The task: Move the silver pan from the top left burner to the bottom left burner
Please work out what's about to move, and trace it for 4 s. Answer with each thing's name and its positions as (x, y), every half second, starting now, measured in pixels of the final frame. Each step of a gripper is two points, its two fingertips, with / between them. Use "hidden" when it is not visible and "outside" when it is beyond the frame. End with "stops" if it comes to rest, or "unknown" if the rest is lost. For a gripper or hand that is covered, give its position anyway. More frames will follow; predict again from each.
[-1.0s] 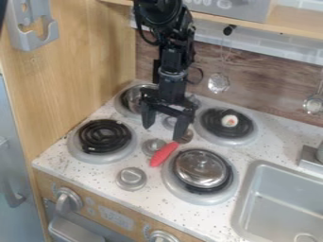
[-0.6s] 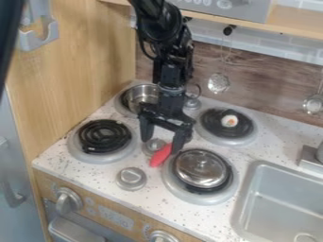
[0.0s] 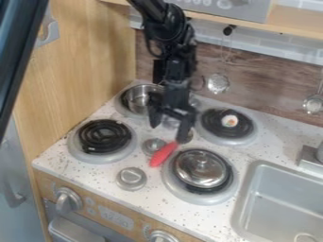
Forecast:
silver pan: (145, 100) (145, 100) (145, 100) (145, 100) (144, 100) (137, 104) (127, 111) (116, 118) (106, 125)
black robot gripper: (154, 127)/(180, 142) (138, 113)/(166, 124) (132, 103)/(159, 113) (138, 102)/(162, 112) (148, 107)/(160, 115) (151, 111)/(158, 118) (141, 118)/(148, 125) (131, 126)/(138, 133) (120, 133)/(127, 141)

